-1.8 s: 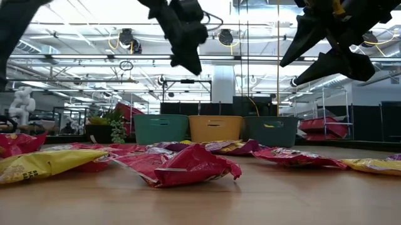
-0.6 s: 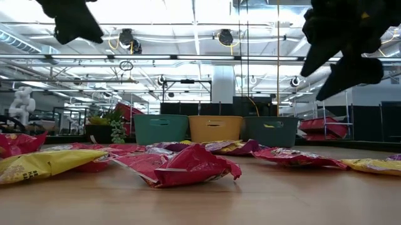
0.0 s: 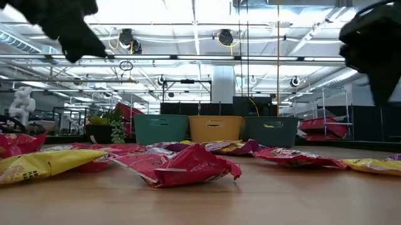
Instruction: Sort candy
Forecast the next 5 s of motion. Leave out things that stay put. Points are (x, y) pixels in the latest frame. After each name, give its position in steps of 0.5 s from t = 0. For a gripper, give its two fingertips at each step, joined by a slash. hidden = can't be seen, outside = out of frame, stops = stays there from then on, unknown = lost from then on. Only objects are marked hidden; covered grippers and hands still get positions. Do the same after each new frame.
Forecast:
purple candy packet: (397, 159) (399, 157) (394, 144) (241, 54) (175, 48) (157, 100) hidden hidden hidden hidden hidden
robot's left gripper: (107, 55)/(105, 49) (103, 74)/(99, 69) (94, 66)/(90, 61) (88, 53)/(83, 47) (88, 53)/(83, 47) (88, 53)/(83, 47) (87, 55)/(82, 49) (86, 59)/(81, 53) (86, 58)/(81, 53) (86, 58)/(81, 53) (83, 57)/(77, 51)
robot's right gripper: (385, 107)/outside outside outside (244, 55)/(244, 55) (175, 49)/(175, 49) (156, 96)/(158, 98) (153, 88)/(164, 94) (172, 81)/(183, 87) (243, 63)/(257, 66) (322, 76)/(353, 80) (361, 175)/outside

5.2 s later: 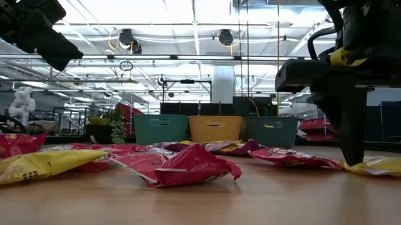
yellow candy packet: (376, 166) (357, 116) (313, 102) (268, 88) hidden hidden hidden hidden hidden hidden hidden
robot's right gripper: (383, 204)/outside (350, 115)/(352, 115) (294, 56)/(294, 56) (263, 89)/(264, 89) (256, 102)/(269, 105) (255, 102)/(271, 106) (246, 93)/(261, 98) (205, 49)/(217, 59) (144, 45)/(153, 60) (51, 116)/(82, 126) (40, 217)/(71, 204)

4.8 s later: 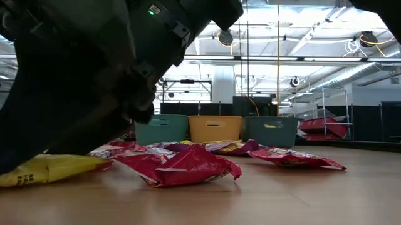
yellow candy packet: (44, 169) (60, 161) (154, 72) (221, 75) (252, 95) (257, 98) hidden hidden hidden hidden hidden
crumpled red candy packet: (179, 166) (182, 166) (191, 166) stops
robot's left gripper: (84, 51)/(77, 44) (84, 50)/(78, 43) (84, 49)/(78, 42) (91, 54)/(87, 47) (100, 50)/(101, 44) (99, 51)/(103, 40) (101, 47)/(101, 34) (108, 47)/(105, 35) (121, 73)/(121, 67) (151, 103)/(158, 98) (158, 153)/(168, 155)
robot's right gripper: (2, 185)/(57, 176) (64, 180)/(69, 179) (149, 77)/(150, 77) (215, 76)/(215, 76) (246, 95)/(247, 96) (250, 99)/(252, 99) (252, 102)/(262, 106) (275, 104)/(290, 110) (282, 70)/(297, 80) (287, 63)/(299, 74) (291, 60)/(300, 71)

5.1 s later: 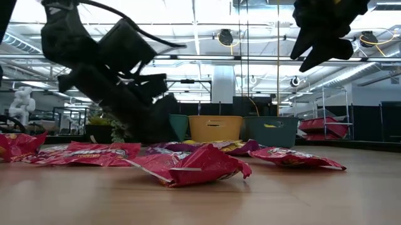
red candy packet: (127, 149) (132, 148) (194, 67) (202, 83) (209, 99) (217, 116) hidden hidden hidden hidden hidden
red candy packet: (16, 146) (16, 146) (16, 146) (16, 146) (16, 146) (16, 146) (16, 146) (16, 146) (16, 146) (16, 149) (5, 134)
red candy packet: (55, 153) (55, 153) (55, 153) (55, 153) (55, 153) (55, 153) (55, 153) (55, 153) (55, 153) (55, 153) (44, 154)
robot's left gripper: (161, 162)/(171, 163) (159, 151)/(161, 150) (199, 67)/(200, 66) (211, 81)/(214, 79) (210, 88)/(217, 85) (211, 84)/(219, 80) (193, 90)/(200, 86) (152, 93)/(161, 87) (67, 93)/(82, 79) outside/(17, 138) outside
robot's right gripper: (292, 59)/(300, 71) (294, 57)/(301, 69) (282, 48)/(290, 61) (280, 49)/(290, 63) (277, 50)/(288, 63) (277, 50)/(288, 63) (277, 50)/(288, 63) (278, 48)/(288, 62) stops

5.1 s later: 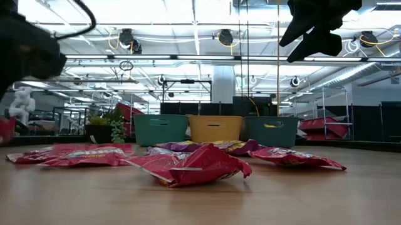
red candy packet: (3, 130) (90, 82) hidden hidden hidden hidden hidden hidden hidden hidden hidden
red candy packet: (41, 154) (41, 154) (41, 154) (41, 154) (41, 154) (41, 154) (41, 154) (41, 154) (41, 154) (41, 154) (44, 138)
robot's left gripper: outside (76, 79)/(78, 78) (182, 90)/(183, 89) (216, 92)/(220, 89) (214, 94)/(219, 91) (214, 94)/(219, 91) (210, 96)/(218, 92) (195, 94)/(203, 90) (135, 84)/(147, 76) (83, 112)/(101, 100) (42, 180)/(60, 174)

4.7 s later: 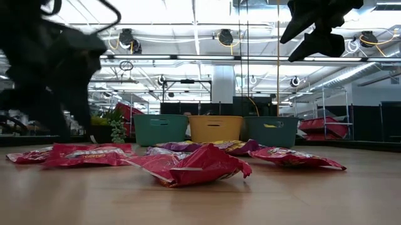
red candy packet: (41, 154) (46, 127) (51, 99) (117, 79) (190, 90) hidden hidden hidden hidden hidden hidden
robot's left gripper: (71, 139)/(89, 128) (43, 177)/(55, 174) (35, 137)/(36, 137) (129, 76)/(129, 76) (204, 87)/(204, 87) (215, 104)/(220, 99) (217, 97)/(222, 92) (206, 81)/(211, 77) (175, 80)/(183, 74) (122, 85)/(133, 74) (84, 156)/(83, 157)
robot's right gripper: (281, 44)/(289, 61) (281, 44)/(289, 61) (281, 44)/(288, 60) (279, 45)/(287, 60) (276, 46)/(287, 61) (275, 46)/(288, 62) (276, 46)/(289, 62) (279, 49)/(291, 64) (283, 52)/(293, 66) (286, 54)/(295, 67) (286, 54)/(295, 67)

